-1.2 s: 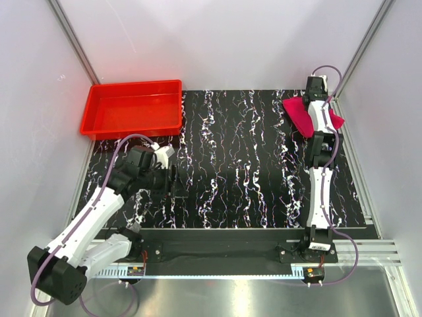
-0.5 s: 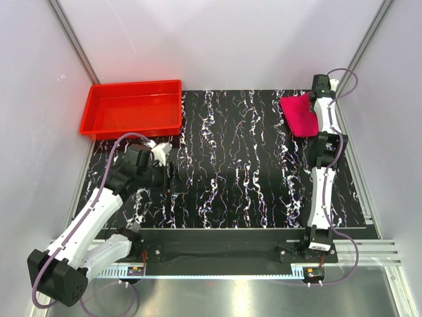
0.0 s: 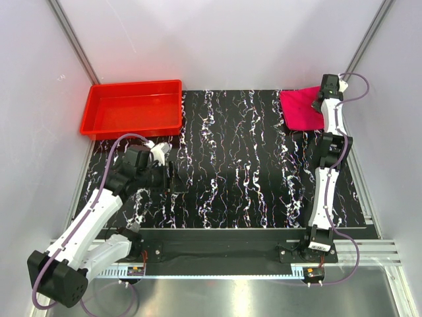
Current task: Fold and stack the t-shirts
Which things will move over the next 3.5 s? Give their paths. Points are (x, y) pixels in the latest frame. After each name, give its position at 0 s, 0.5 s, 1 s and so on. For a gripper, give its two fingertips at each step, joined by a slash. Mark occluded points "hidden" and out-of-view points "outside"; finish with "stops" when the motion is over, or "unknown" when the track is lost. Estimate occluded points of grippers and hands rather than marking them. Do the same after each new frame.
robot's left gripper: (176, 190)/(187, 189) (176, 190)/(187, 189) (177, 190)/(187, 189) (176, 190)/(187, 188) (176, 189)/(187, 187) (175, 181)/(187, 180) (173, 185)/(187, 185) (179, 195)/(188, 190)
robot's right gripper: (317, 111)/(317, 111) (314, 107)/(326, 114) (328, 91)/(336, 94) (307, 102)/(308, 103) (286, 99)/(286, 99) (289, 93)/(289, 94) (290, 110)/(292, 114) (269, 174)/(280, 189)

